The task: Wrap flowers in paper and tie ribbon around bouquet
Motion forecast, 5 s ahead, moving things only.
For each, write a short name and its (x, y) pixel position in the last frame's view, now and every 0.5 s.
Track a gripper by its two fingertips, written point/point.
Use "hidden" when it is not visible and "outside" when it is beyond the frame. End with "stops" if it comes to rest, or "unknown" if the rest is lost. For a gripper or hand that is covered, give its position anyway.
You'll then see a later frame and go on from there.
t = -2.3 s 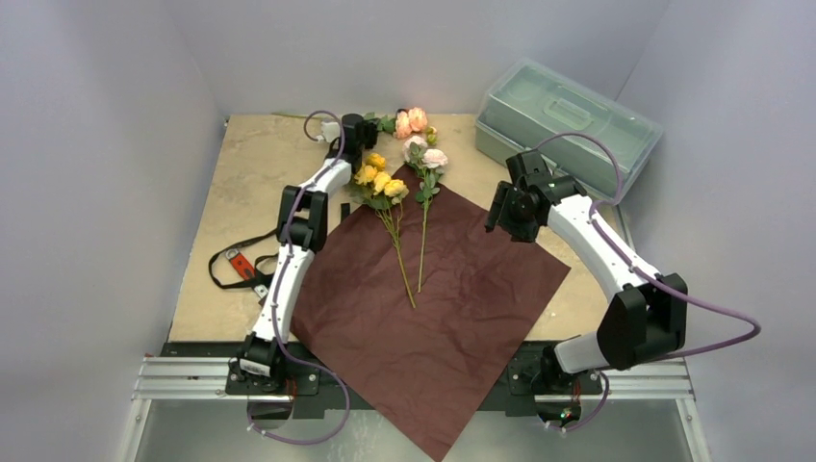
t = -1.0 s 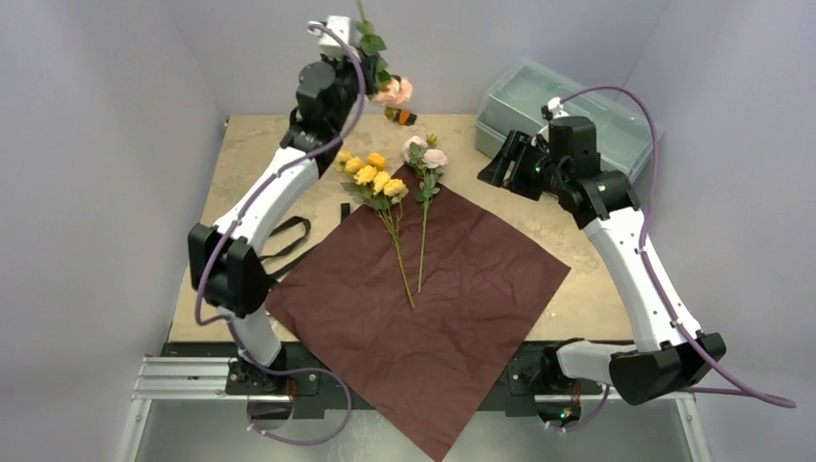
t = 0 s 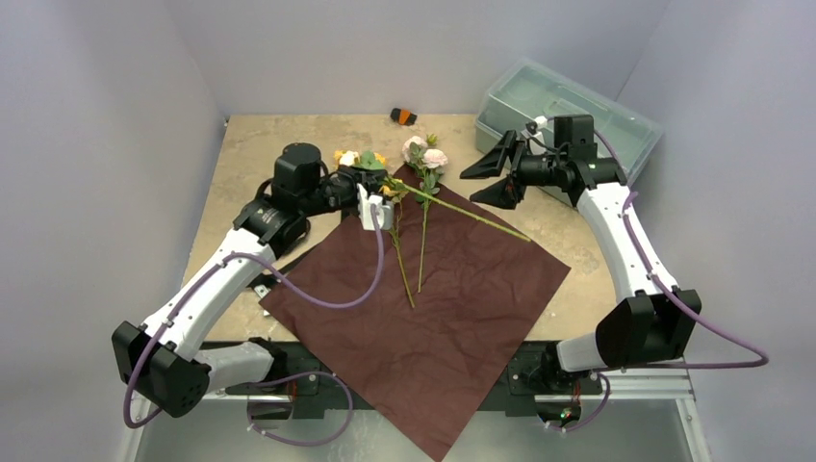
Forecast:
peach rose stem: (405, 188) (431, 224) (440, 230) (444, 231) (444, 236) (436, 216) (426, 183) (418, 183) (413, 186) (412, 192) (412, 194)
robot's left gripper: (386, 174)/(386, 176) (406, 202)/(406, 204) (419, 208)/(419, 210) (423, 207)/(422, 209) (423, 215)/(422, 217) (402, 184)/(406, 228) (324, 183)/(367, 198) (322, 213)/(362, 215) (320, 219)/(360, 219) (325, 226)/(359, 226) (332, 249)/(361, 250)
robot's right gripper: (462, 175)/(471, 197) (440, 184)/(448, 204) (424, 209)/(431, 221) (424, 216)/(431, 228) (421, 232)/(422, 234) (419, 214)/(420, 215) (417, 181)/(418, 181) (406, 192)/(407, 193) (404, 201)/(407, 202) (407, 213)/(416, 217) (431, 224)/(443, 227)

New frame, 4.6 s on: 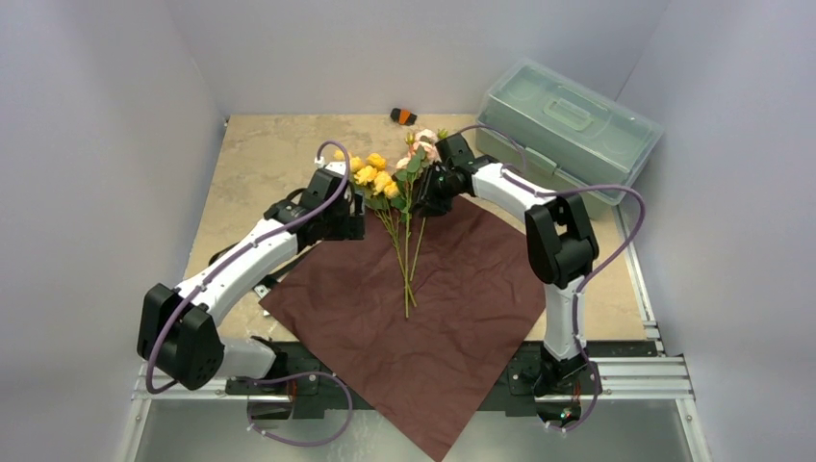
peach rose stem: (412, 194) (412, 194) (410, 196) (409, 199) (408, 205) (406, 212) (407, 215) stops
pale pink rose stem: (431, 180) (431, 180) (430, 179) (430, 179) (434, 184) (438, 189) (439, 191) (443, 188) (441, 196) (442, 202) (442, 203)
maroon wrapping paper: (420, 302) (419, 302) (409, 297) (400, 292) (400, 293) (400, 293) (402, 294) (416, 298) (424, 300) stops
robot's left gripper: (328, 230)/(360, 231) (335, 254)/(363, 254) (343, 239)/(367, 238) (341, 226)/(363, 223) (342, 228)/(363, 223) (342, 228)/(362, 223) (350, 227)/(369, 221) (352, 241)/(375, 239) (364, 242)/(386, 242) (366, 237)/(391, 243) (319, 257)/(355, 254)
robot's right gripper: (411, 210)/(420, 214) (436, 235)/(447, 238) (427, 225)/(437, 228) (423, 201)/(432, 204) (429, 197)/(432, 198) (433, 211)/(435, 212) (433, 226)/(435, 227) (442, 219)/(443, 219) (438, 232)/(439, 233) (429, 234)/(450, 239) (480, 275)/(513, 291)

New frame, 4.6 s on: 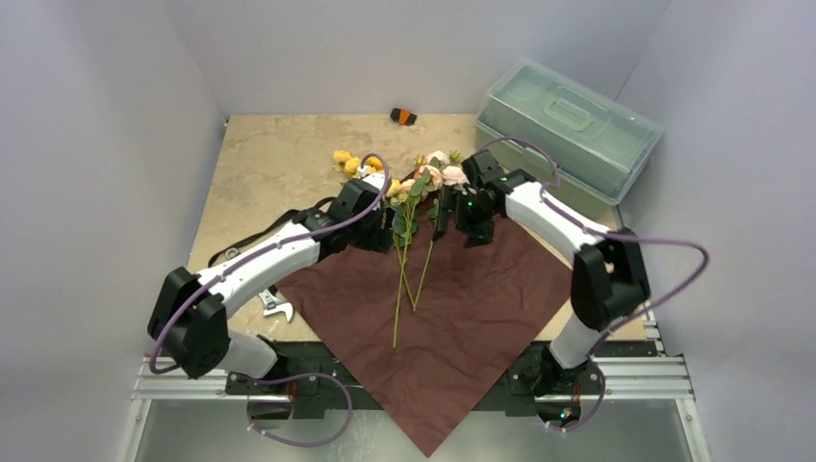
peach rose stem: (412, 218) (412, 218) (412, 218) (412, 218) (416, 216) (413, 210) (416, 208) (416, 208) (416, 208) (414, 207) (418, 201)
pale pink rose stem: (442, 203) (442, 203) (442, 203) (442, 203) (446, 200) (449, 193) (447, 190) (447, 190) (447, 190) (447, 190) (451, 183)
maroon wrapping paper: (425, 300) (425, 300) (425, 300) (425, 300) (426, 295) (425, 283) (422, 277) (422, 277) (422, 277) (422, 276) (424, 264)
black ribbon: (278, 240) (278, 240) (278, 240) (278, 240) (278, 238) (277, 231) (278, 222) (278, 222) (280, 221) (285, 218) (286, 215)
red-handled adjustable wrench: (260, 290) (260, 290) (260, 290) (260, 290) (264, 276) (275, 254) (288, 241) stops
robot's left gripper: (366, 236)/(391, 243) (292, 268)/(327, 256) (266, 288)/(296, 265) (271, 294)/(296, 274) (278, 284)/(280, 283) (295, 249)/(296, 248) (301, 229)/(304, 227) (298, 235)/(319, 227) (320, 230)/(342, 228) (335, 230)/(341, 231) (343, 218)/(345, 218)
robot's right gripper: (436, 239)/(466, 246) (498, 278)/(529, 299) (533, 271)/(559, 299) (543, 273)/(565, 296) (552, 279)/(553, 280) (547, 271)/(547, 271) (538, 252)/(538, 252) stops

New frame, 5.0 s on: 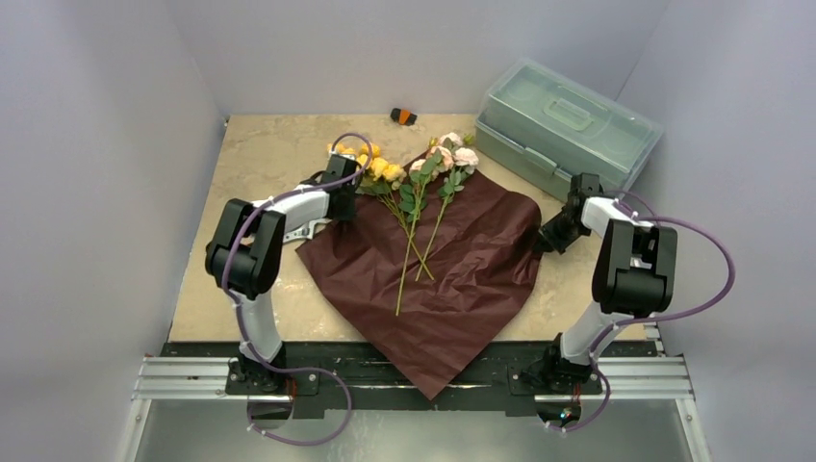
peach rose stem: (418, 200) (410, 194) (403, 188) (402, 190) (402, 189) (402, 187) (404, 187) (405, 187) (405, 185) (405, 181) (405, 177)
pale pink rose stem: (451, 182) (441, 177) (432, 172) (430, 175) (431, 174) (434, 173) (435, 173) (437, 172) (437, 171) (436, 167) (435, 163)
yellow flower bunch: (383, 188) (375, 184) (368, 180) (367, 181) (371, 177) (376, 171) (377, 171) (378, 171) (378, 170) (376, 167) (374, 164)
maroon wrapping paper: (425, 263) (421, 258) (417, 256) (417, 260) (419, 260) (421, 260) (422, 260) (423, 260) (424, 257) (424, 248) (424, 240)
robot's left gripper: (344, 216)/(345, 216) (340, 204)/(342, 204) (321, 213)/(330, 211) (323, 193)/(344, 190) (350, 192)/(370, 188) (367, 180)/(385, 178) (347, 174)/(375, 175) (336, 216)/(366, 218) (341, 224)/(371, 226) (340, 226)/(370, 231) (351, 229)/(377, 252)
robot's right gripper: (535, 248)/(535, 249) (530, 239)/(530, 240) (523, 236)/(523, 237) (518, 231)/(538, 251) (518, 253)/(541, 275) (518, 260)/(540, 279) (505, 258)/(529, 277) (478, 324)/(502, 347) (471, 337)/(483, 350) (471, 325)/(471, 325) (466, 287)/(466, 287)

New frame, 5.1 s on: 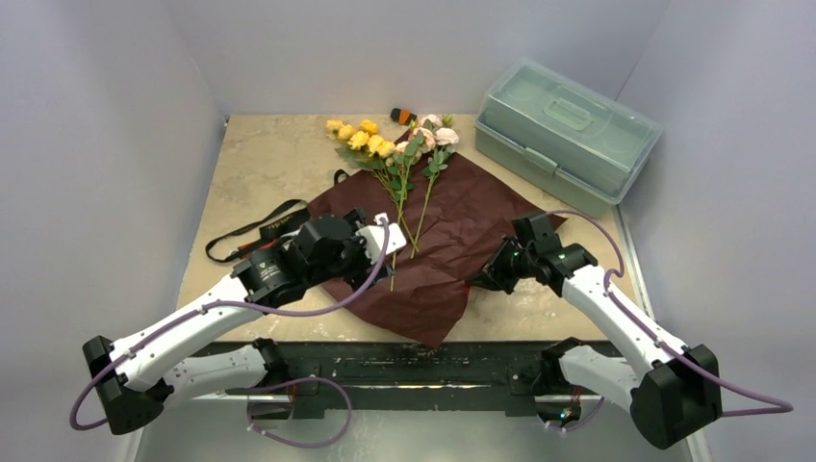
robot's left gripper: (364, 233)/(382, 268) (383, 266)/(388, 307) (398, 279)/(402, 310) (414, 289)/(415, 290) (431, 275)/(431, 276) (428, 252)/(428, 253) (422, 243)/(422, 244) (421, 244)/(422, 245) (407, 225)/(424, 245) (400, 263)/(406, 267) (391, 281)/(393, 282)
robot's right gripper: (469, 280)/(469, 280) (469, 263)/(469, 263) (467, 258)/(467, 258) (471, 262)/(487, 279) (497, 235)/(519, 248) (490, 219)/(508, 226) (480, 232)/(491, 236) (459, 261)/(468, 264) (455, 266)/(462, 269) (453, 256)/(460, 259) (462, 262)/(469, 265)

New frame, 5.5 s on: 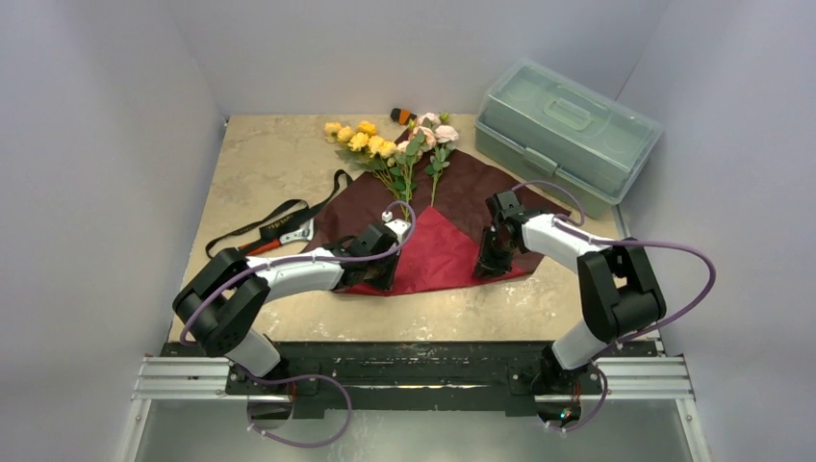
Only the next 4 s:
robot's left gripper: (391, 281)/(393, 282) (391, 281)/(393, 282) (379, 287)/(381, 288) (375, 290)/(377, 290) (375, 286)/(377, 287) (349, 279)/(373, 281) (286, 273)/(322, 256) (287, 272)/(311, 246) (303, 253)/(305, 250)
robot's right gripper: (475, 274)/(482, 276) (504, 278)/(511, 281) (512, 278)/(519, 281) (479, 260)/(489, 264) (408, 263)/(417, 265) (393, 265)/(400, 267) stops

